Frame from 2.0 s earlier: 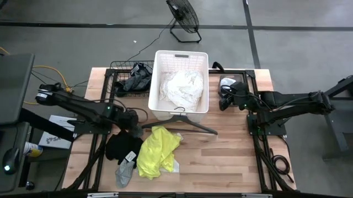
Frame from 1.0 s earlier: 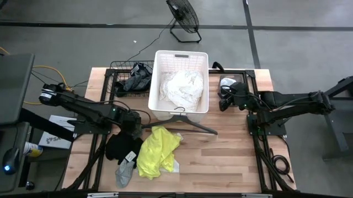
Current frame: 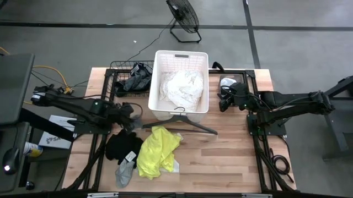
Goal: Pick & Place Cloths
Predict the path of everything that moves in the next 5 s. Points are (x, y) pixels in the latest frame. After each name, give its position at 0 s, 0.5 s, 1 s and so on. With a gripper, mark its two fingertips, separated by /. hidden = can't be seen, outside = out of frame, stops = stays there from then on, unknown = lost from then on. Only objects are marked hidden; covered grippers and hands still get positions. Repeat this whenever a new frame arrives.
dark gray sock: (136, 122) (136, 105) (138, 92) (146, 91) (154, 90) (161, 90) (166, 89) (168, 90) (169, 89) (170, 87) (188, 78)
robot's left gripper: (133, 120)/(133, 120) (135, 105)/(135, 105) (135, 87)/(135, 87) (148, 87)/(148, 87) (153, 87)/(153, 87) (157, 86)/(157, 86) (164, 86)/(164, 86) (165, 86)/(165, 86) (165, 87)/(165, 87) (164, 85)/(165, 87) (157, 77)/(162, 91)
robot's right gripper: (218, 94)/(222, 91) (218, 94)/(222, 91) (218, 94)/(221, 91) (210, 93)/(213, 89) (194, 104)/(195, 99) (184, 100)/(185, 94) (181, 101)/(183, 88) (167, 97)/(172, 83) (167, 91)/(171, 83) (169, 89)/(169, 89) (185, 80)/(185, 80)

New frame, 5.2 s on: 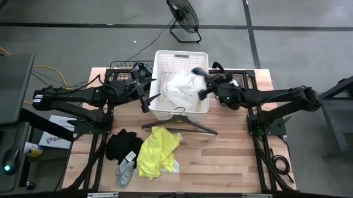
dark gray sock: (200, 73) (224, 75) (231, 86) (231, 89) (231, 90) stops
robot's left gripper: (156, 79)/(161, 93) (156, 79)/(161, 93) (156, 81)/(160, 94) (156, 81)/(160, 94) (156, 81)/(160, 95) (156, 82)/(160, 95) (156, 81)/(160, 95) (156, 81)/(160, 95) (151, 83)/(155, 96) (140, 98)/(142, 110) (126, 121)/(127, 131)
robot's right gripper: (203, 76)/(203, 76) (231, 80)/(231, 80) (236, 86)/(236, 86) (237, 89)/(237, 89) (236, 91)/(236, 91) (235, 92)/(235, 92) (235, 91)/(237, 87) (233, 88)/(239, 84) (231, 93)/(235, 90) (228, 101)/(228, 101) (226, 108)/(226, 108)

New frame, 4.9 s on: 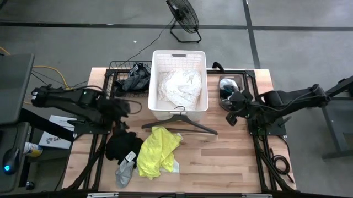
black cloth: (124, 147) (124, 147) (124, 147) (124, 147) (124, 147) (124, 147) (126, 145) (128, 139) (127, 127) (125, 132) (123, 138)
black cloth: (122, 144) (122, 144) (122, 144) (122, 144) (123, 144) (123, 144) (125, 141) (129, 134) (129, 122) (128, 126) (126, 129)
robot's left gripper: (128, 117)/(129, 128) (122, 132)/(122, 143) (118, 136)/(120, 147) (117, 136)/(122, 146) (119, 137)/(124, 146) (121, 138)/(123, 144) (126, 144)/(126, 144) (127, 132)/(127, 132) (124, 114)/(125, 115) (122, 125)/(122, 126) (123, 140)/(123, 141)
robot's right gripper: (226, 107)/(226, 107) (224, 111)/(224, 111) (224, 112)/(224, 112) stops

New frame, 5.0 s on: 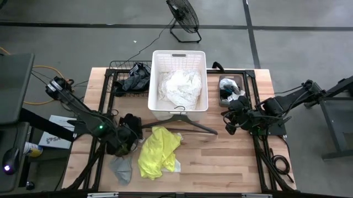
black cloth: (123, 138) (123, 139) (123, 139) (123, 140) (122, 141) (121, 141) (128, 136) (136, 119) (134, 94) (128, 75) (129, 75)
robot's left gripper: (123, 140)/(123, 141) (123, 141)/(124, 144) (118, 146)/(120, 153) (110, 152)/(111, 160) (108, 159)/(108, 162) (110, 159)/(110, 159) (122, 135)/(122, 135) (130, 121)/(130, 121) (126, 87)/(126, 87) (117, 68)/(118, 68) (123, 66)/(123, 66)

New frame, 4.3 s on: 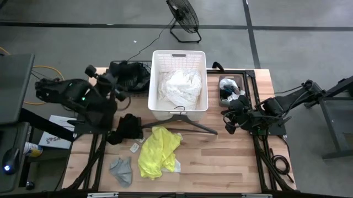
robot's left gripper: (119, 70)/(119, 70) (121, 68)/(121, 68) (123, 64)/(123, 64) (132, 76)/(132, 76) (136, 84)/(136, 84) (137, 85)/(137, 86) (132, 81)/(138, 83) (129, 75)/(136, 78) (124, 79)/(131, 82) (123, 91)/(130, 95) (124, 108)/(130, 112)

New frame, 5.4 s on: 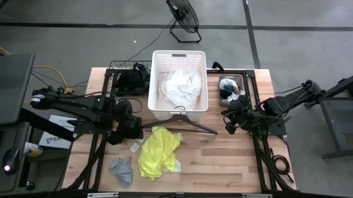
black cloth: (126, 129) (126, 129) (126, 129) (126, 129) (126, 129) (126, 128) (130, 113) (133, 95) (136, 78) (136, 75) (134, 78)
robot's left gripper: (128, 117)/(134, 121) (125, 124)/(132, 128) (128, 127)/(134, 132) (128, 129)/(134, 133) (129, 131)/(131, 131) (128, 127)/(129, 128) (128, 112)/(129, 113) (134, 93)/(134, 93) (129, 72)/(130, 73) (132, 65)/(133, 66) (137, 72)/(138, 72)

